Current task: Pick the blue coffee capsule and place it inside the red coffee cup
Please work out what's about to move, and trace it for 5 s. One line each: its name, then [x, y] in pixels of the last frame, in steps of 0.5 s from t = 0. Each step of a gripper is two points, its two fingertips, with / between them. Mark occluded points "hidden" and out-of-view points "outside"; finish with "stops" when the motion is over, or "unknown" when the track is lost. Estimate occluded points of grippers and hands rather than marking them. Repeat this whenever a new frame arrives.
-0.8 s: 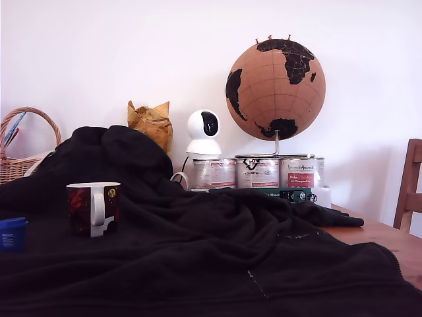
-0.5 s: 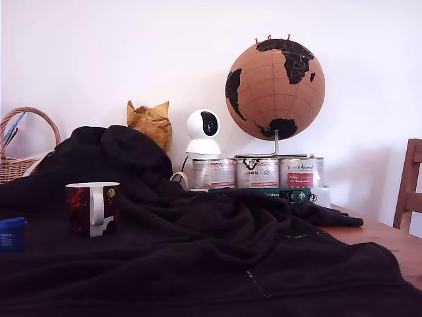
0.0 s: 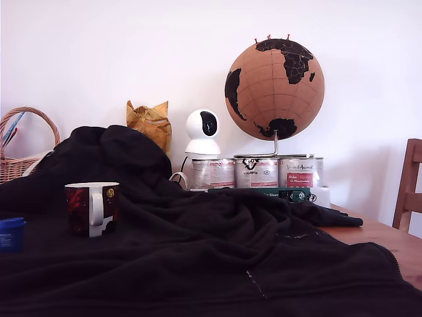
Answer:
blue coffee capsule: [11, 235] [11, 235] [11, 235] [11, 235] [40, 203] [77, 163] hidden hidden hidden hidden hidden
gripper: outside outside outside/[9, 208] outside/[36, 230] [22, 215]/[38, 214] [70, 153]/[83, 151] [98, 145]/[113, 143] [87, 153]/[116, 150] [56, 111]/[66, 110] [30, 66]/[30, 66] outside

